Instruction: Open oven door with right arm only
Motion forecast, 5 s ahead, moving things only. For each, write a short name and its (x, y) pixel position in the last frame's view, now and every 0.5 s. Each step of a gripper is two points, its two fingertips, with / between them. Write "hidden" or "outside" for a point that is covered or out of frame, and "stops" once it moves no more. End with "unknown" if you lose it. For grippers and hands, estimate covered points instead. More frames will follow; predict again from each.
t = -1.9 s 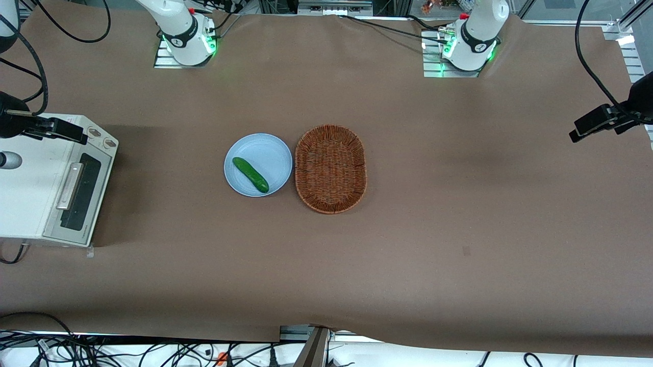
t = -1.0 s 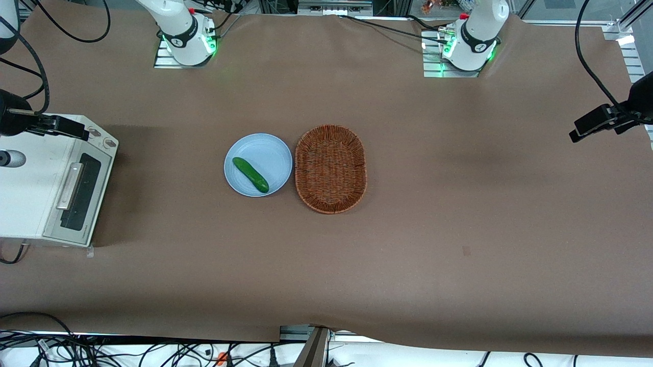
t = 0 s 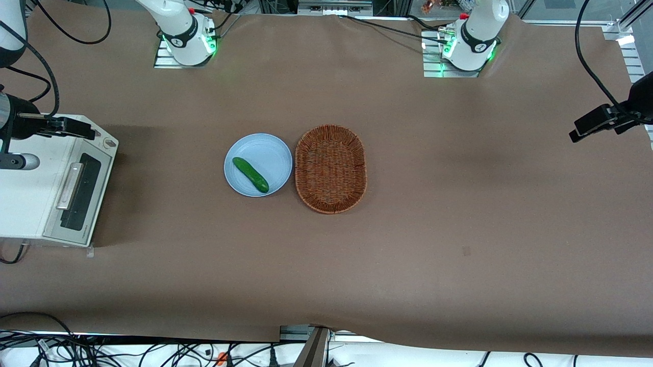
gripper: (53, 133)/(91, 135) (66, 132)/(103, 134) (89, 140)/(112, 141) (119, 151)/(119, 151) (113, 156)/(113, 156) (94, 165)/(95, 165) (78, 172)/(78, 172) (71, 172)/(71, 172) stops

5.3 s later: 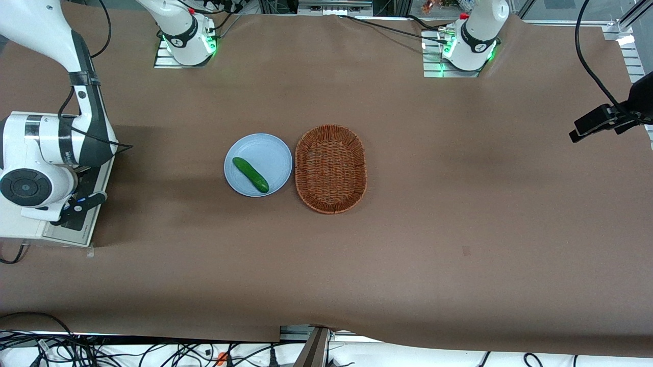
oven door with glass window: (80, 194) (86, 194) (94, 194) (103, 195) (111, 198) (119, 200) stops
gripper: (72, 176)/(72, 176) (85, 179)/(86, 178) (106, 183)/(107, 183) (125, 188)/(125, 188) (143, 195)/(143, 195) (151, 198)/(151, 198) (153, 200)/(154, 200) (157, 199)/(158, 199) (171, 198)/(172, 197) (144, 202)/(162, 200) (100, 188)/(134, 185)

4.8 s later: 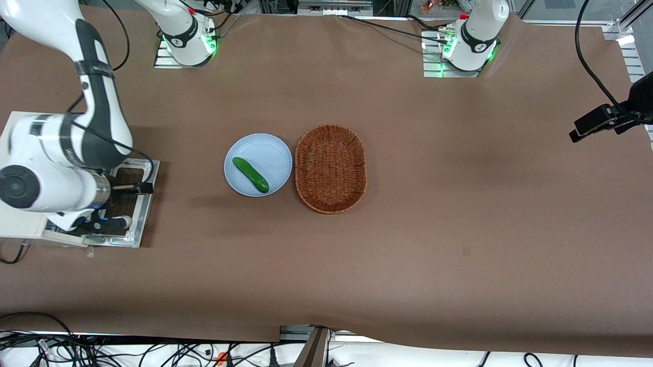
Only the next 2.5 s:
gripper: (115, 194)/(147, 190) (71, 175)/(109, 173) (50, 152)/(89, 151) (43, 132)/(83, 132) (28, 116)/(70, 116) (26, 114)/(69, 114)

